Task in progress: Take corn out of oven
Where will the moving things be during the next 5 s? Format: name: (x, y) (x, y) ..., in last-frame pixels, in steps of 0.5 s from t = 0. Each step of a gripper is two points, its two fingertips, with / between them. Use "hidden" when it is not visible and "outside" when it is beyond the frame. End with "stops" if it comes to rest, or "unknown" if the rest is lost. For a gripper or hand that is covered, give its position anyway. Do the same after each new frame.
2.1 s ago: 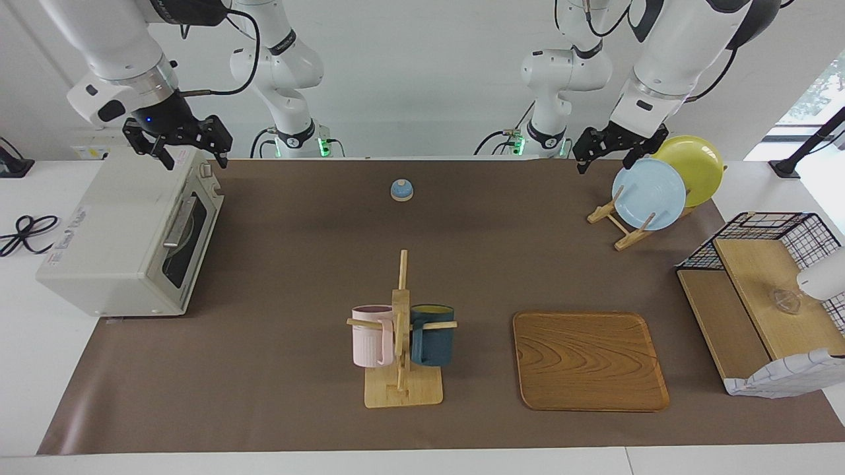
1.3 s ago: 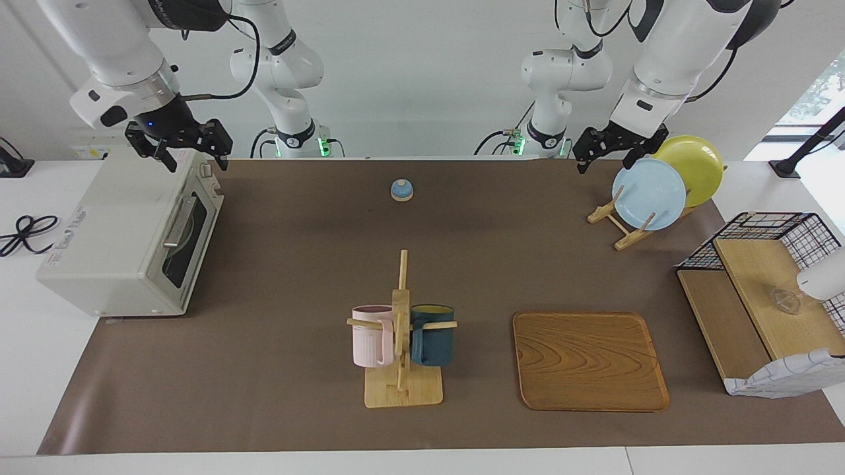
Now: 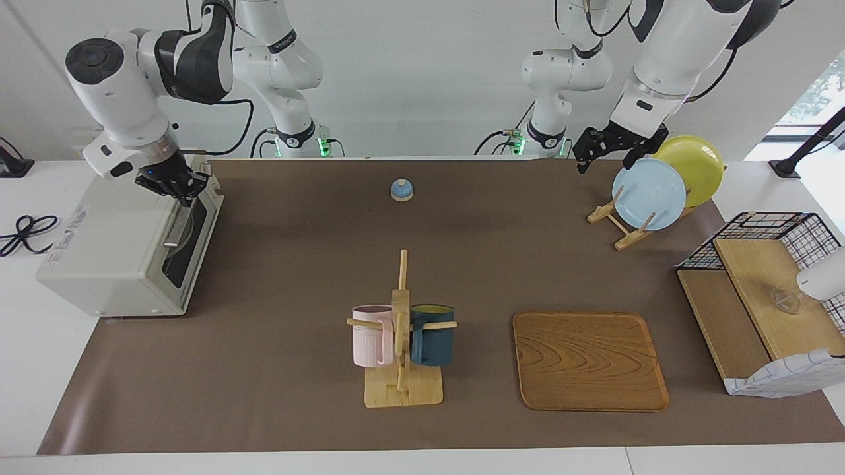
oven door: (189, 249) (189, 249) (189, 249) (189, 249) (197, 251) (211, 254) (224, 259) stops
yellow corn cob: hidden hidden hidden hidden (173, 228) (180, 227) (190, 228) (197, 230) stops
robot's right gripper: (186, 204)/(186, 204) (182, 211)/(182, 211) (184, 215)/(185, 215) (185, 216)/(185, 216) (212, 222)/(212, 222) (246, 243)/(246, 243) (262, 258)/(262, 258) (267, 266)/(268, 266) (271, 268)/(271, 268) (280, 258)/(286, 258) (242, 237)/(261, 238)

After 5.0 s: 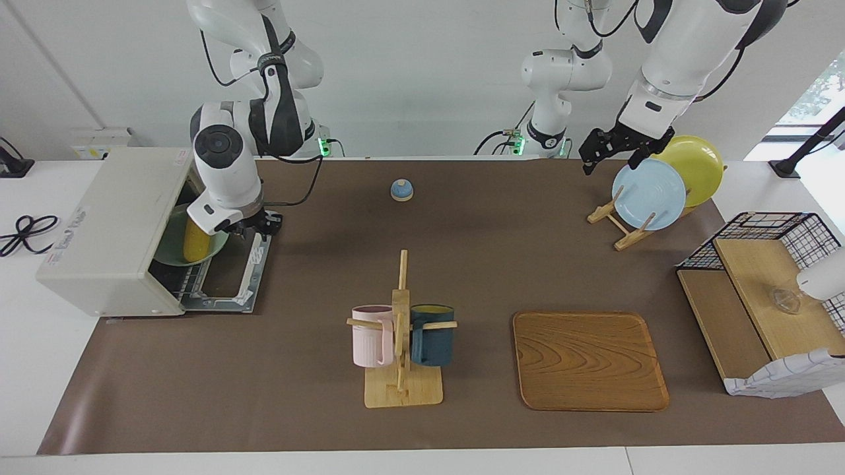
pale green plate: (190, 235) (190, 235) (190, 236) (191, 238) (237, 241) (328, 235) (385, 245) (397, 244) stops
yellow corn cob: (198, 230) (198, 230) (199, 231) (201, 233) (229, 236) (318, 233) (378, 241) (393, 241) (406, 243) stops
robot's left gripper: (591, 169)/(633, 164) (591, 169)/(633, 164) (592, 171)/(634, 165) (592, 171)/(634, 165) (592, 171)/(634, 165) (592, 171)/(634, 166) (598, 173)/(640, 167) (599, 174)/(641, 168) (600, 177)/(642, 171) (583, 186)/(625, 182) (519, 200)/(560, 202)
robot's right gripper: (243, 237)/(262, 238) (222, 235)/(241, 236) (219, 237)/(237, 238) (228, 237)/(228, 237) (276, 233)/(277, 233) (366, 230)/(367, 230) (420, 243)/(420, 243) (433, 243)/(437, 243) (402, 248)/(414, 248) (338, 241)/(339, 241) (294, 252)/(294, 252)

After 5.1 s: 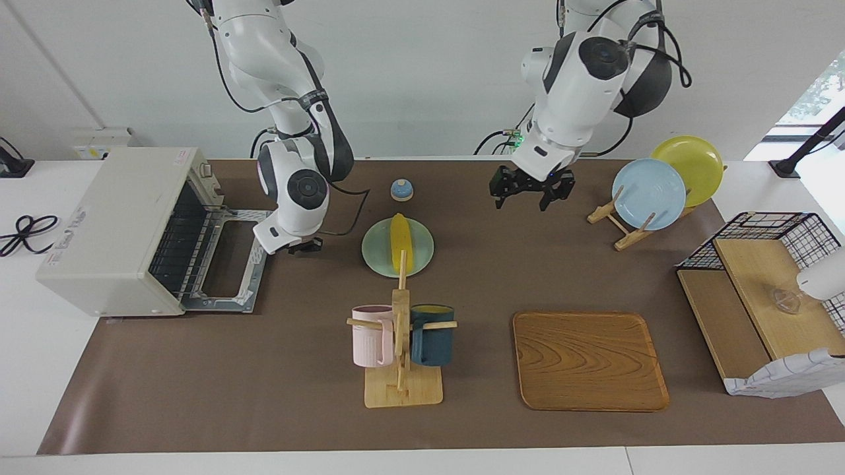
oven door: (230, 260) (230, 260) (230, 260) (213, 256) (192, 251) stops
yellow corn cob: (401, 244) (407, 244) (407, 244) (407, 244) (407, 244) (411, 246) (442, 263) (554, 312) (576, 349) (581, 360) (576, 363)
robot's left gripper: (502, 205)/(543, 207) (425, 225)/(463, 227) (393, 248)/(428, 249) (393, 257)/(427, 256) (390, 256)/(424, 254) (395, 256)/(414, 255) (438, 277)/(459, 273) (556, 328)/(578, 325) (581, 372)/(603, 369) (580, 375)/(602, 374) (573, 370)/(613, 368)
robot's right gripper: (291, 252)/(291, 252) (274, 255)/(274, 255) (268, 256)/(269, 256) (254, 241)/(255, 241) (199, 216)/(199, 216) (183, 213)/(183, 213) (181, 202)/(181, 202) (166, 181)/(185, 181) (164, 169)/(212, 166) (184, 159)/(232, 157) (180, 160)/(228, 160)

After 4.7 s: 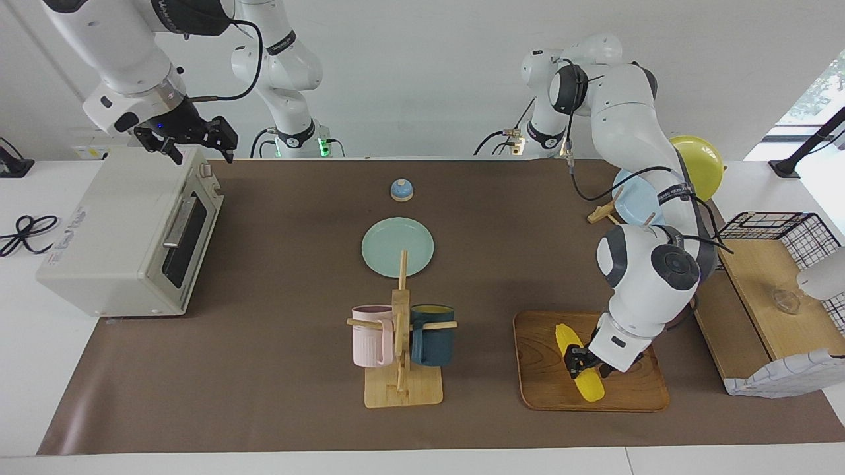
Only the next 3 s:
robot's left gripper: (578, 374)/(604, 373) (578, 354)/(620, 353) (599, 269)/(643, 267) (606, 197)/(649, 193) (587, 166)/(629, 162) stops

